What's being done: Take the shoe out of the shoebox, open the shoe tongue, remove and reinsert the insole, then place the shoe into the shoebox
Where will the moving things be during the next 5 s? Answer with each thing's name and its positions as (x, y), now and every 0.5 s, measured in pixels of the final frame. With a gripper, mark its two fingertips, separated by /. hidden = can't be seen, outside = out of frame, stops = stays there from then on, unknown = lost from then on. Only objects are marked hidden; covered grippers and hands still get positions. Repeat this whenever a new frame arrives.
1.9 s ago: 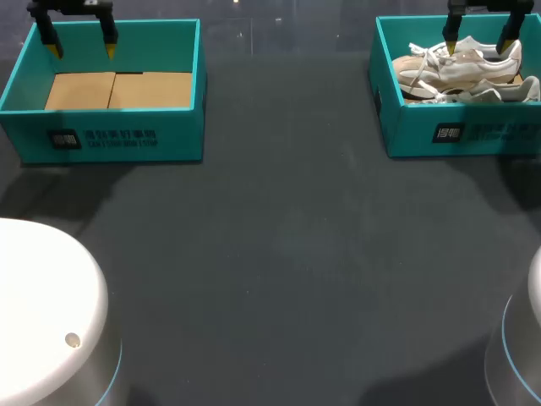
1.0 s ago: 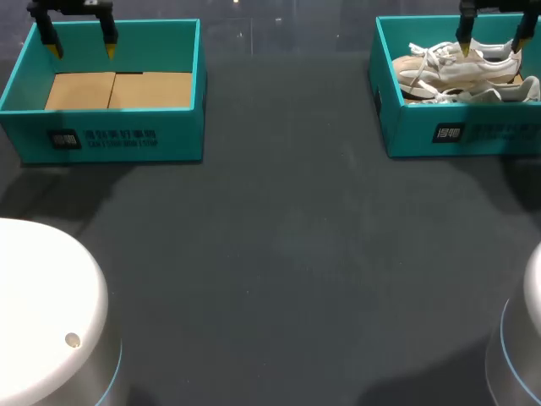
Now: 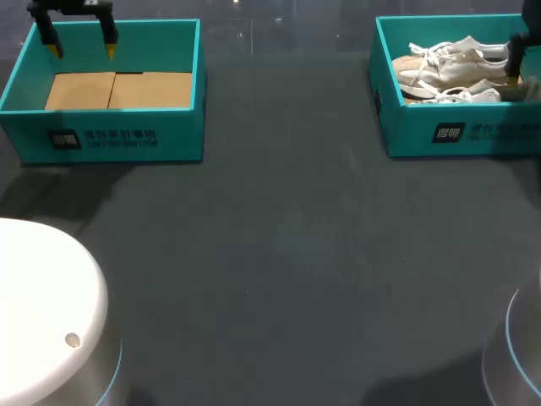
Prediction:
white sneaker: (473, 103) (473, 103) (473, 103) (474, 96) (475, 88) (478, 74) (484, 52) (479, 35) (443, 50) (395, 92) (348, 154)
robot's right gripper: (514, 88)/outside (515, 101)/outside (515, 112)/outside (525, 114)/(533, 114) (532, 99)/(539, 98) outside outside outside (524, 43)/(534, 41) (479, 86)/(489, 85) (431, 151)/(440, 150)

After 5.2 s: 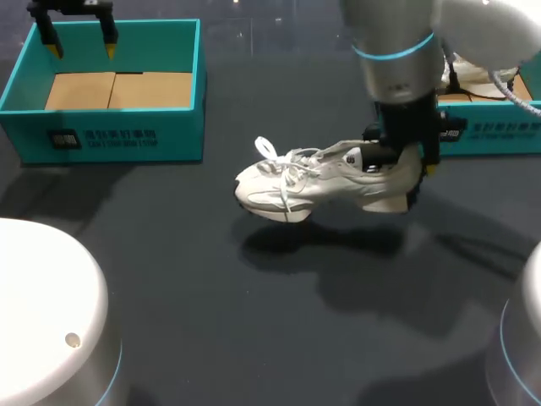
white sneaker: (330, 181) (306, 223) (293, 245) (283, 259) stops
black and blue insole: (327, 184) (304, 226) (291, 246) (282, 260) stops
robot's right gripper: (415, 176)/(424, 175) (389, 219)/(398, 219) (371, 245)/(379, 245) (362, 258)/(370, 258) (350, 258)/(374, 258) (342, 225)/(391, 220) (373, 215)/(414, 195) (425, 227)/(446, 196) (449, 250)/(450, 208) (460, 276)/(454, 230) (452, 283)/(453, 240)

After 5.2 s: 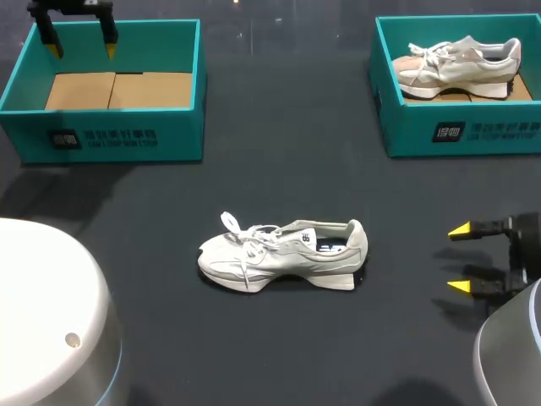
robot's right gripper: (448, 286)/(449, 243) (429, 286)/(431, 244) (420, 281)/(425, 242) (391, 279)/(398, 242) (370, 277)/(377, 241) (355, 277)/(362, 241) (343, 276)/(350, 241) (335, 278)/(340, 241) (329, 279)/(332, 241) (330, 277)/(331, 242) (333, 273)/(332, 239)

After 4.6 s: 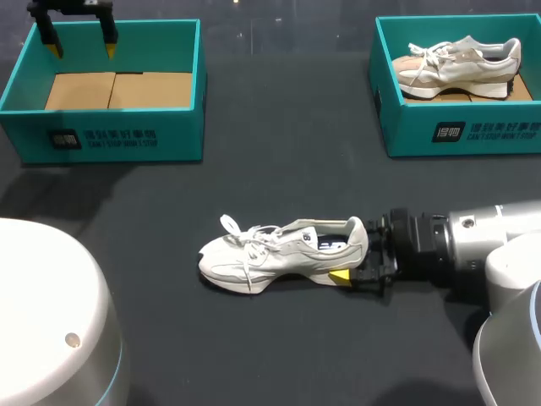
robot's left gripper: (64, 57)/(109, 56) (64, 57)/(109, 56) (82, 55)/(129, 52) (127, 89)/(178, 85) (134, 92)/(186, 86) (178, 143)/(232, 140) (187, 161)/(241, 160) (231, 181)/(283, 182) (262, 201)/(312, 205) (284, 217)/(330, 224) (281, 228)/(323, 238)

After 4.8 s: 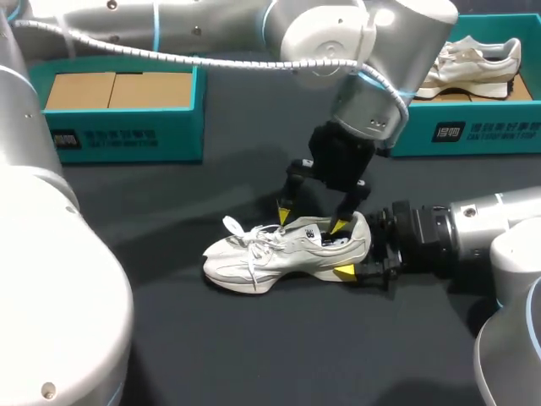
robot's left gripper: (284, 222)/(327, 231) (275, 232)/(314, 243) (277, 228)/(302, 236) (287, 227)/(289, 227) (247, 222)/(249, 222) (217, 233)/(219, 233) (192, 241)/(213, 245) (192, 221)/(213, 226) (213, 178)/(234, 188) (245, 182)/(245, 183) (281, 204)/(281, 204)

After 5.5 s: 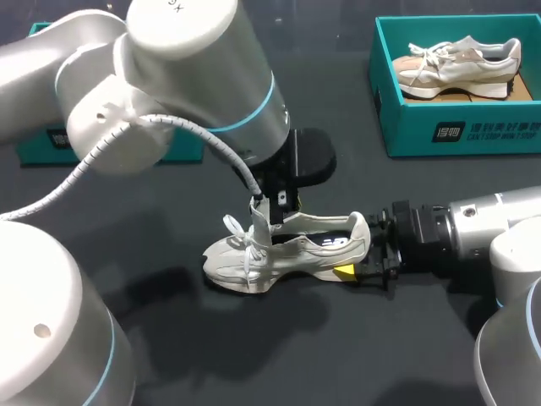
black and blue insole: (286, 253) (286, 253) (286, 253) (286, 253) (286, 253) (286, 253) (287, 254) (287, 251) (287, 247) (289, 241) (291, 236)
robot's left gripper: (295, 211)/(295, 211) (309, 209)/(309, 209) (327, 223)/(327, 223) (318, 243)/(318, 243) (310, 250)/(310, 251) (309, 252)/(308, 264) (310, 247)/(309, 263) (311, 250)/(311, 253) (303, 242)/(303, 243) (297, 240)/(297, 240) (308, 225)/(308, 225)

